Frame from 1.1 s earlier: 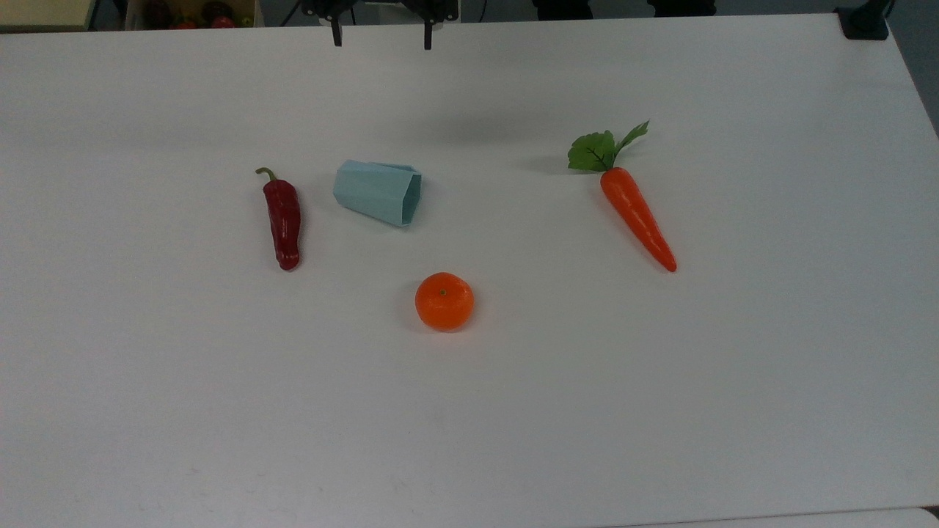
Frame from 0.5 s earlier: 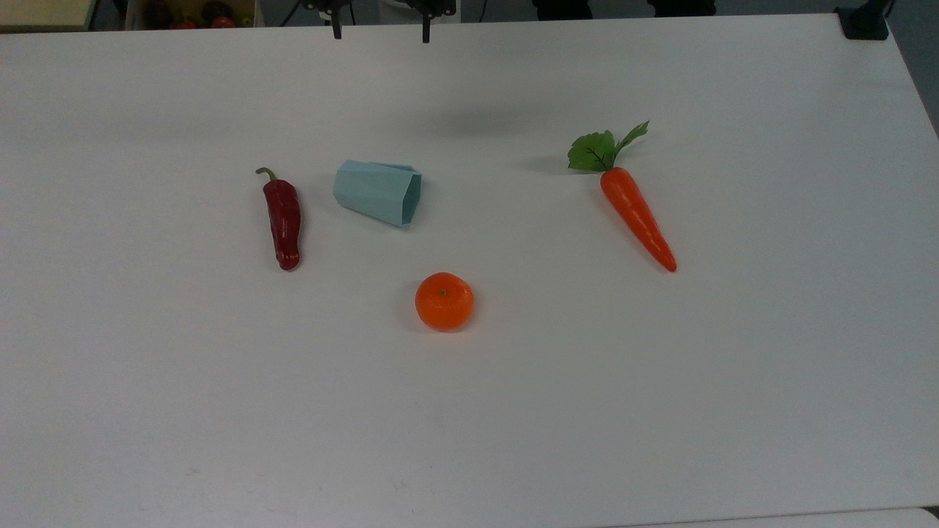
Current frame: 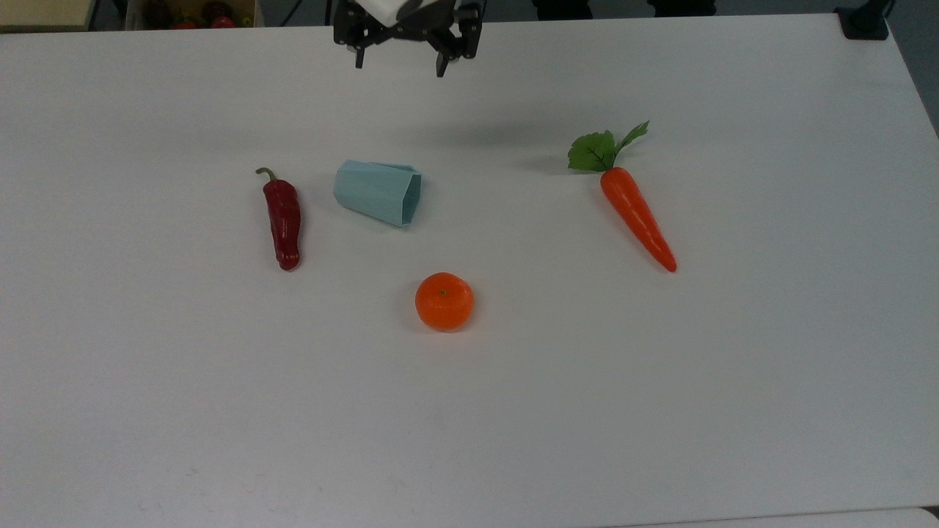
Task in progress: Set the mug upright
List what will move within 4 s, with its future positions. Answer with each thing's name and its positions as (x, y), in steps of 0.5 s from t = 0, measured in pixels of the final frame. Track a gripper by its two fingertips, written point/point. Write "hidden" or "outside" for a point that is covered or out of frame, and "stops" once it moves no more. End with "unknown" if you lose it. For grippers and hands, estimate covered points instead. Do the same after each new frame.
light blue faceted mug: (377, 192) (377, 192) (377, 192) (377, 192) (379, 183) (409, 179) (459, 187) (465, 207) (467, 204)
gripper: (362, 64)/(436, 74) (372, 110)/(437, 128) (377, 147)/(426, 178) (367, 168)/(396, 191) (364, 161)/(370, 166) (369, 153)/(374, 156) (436, 179)/(442, 179) (437, 207)/(445, 205) (410, 211)/(463, 195)

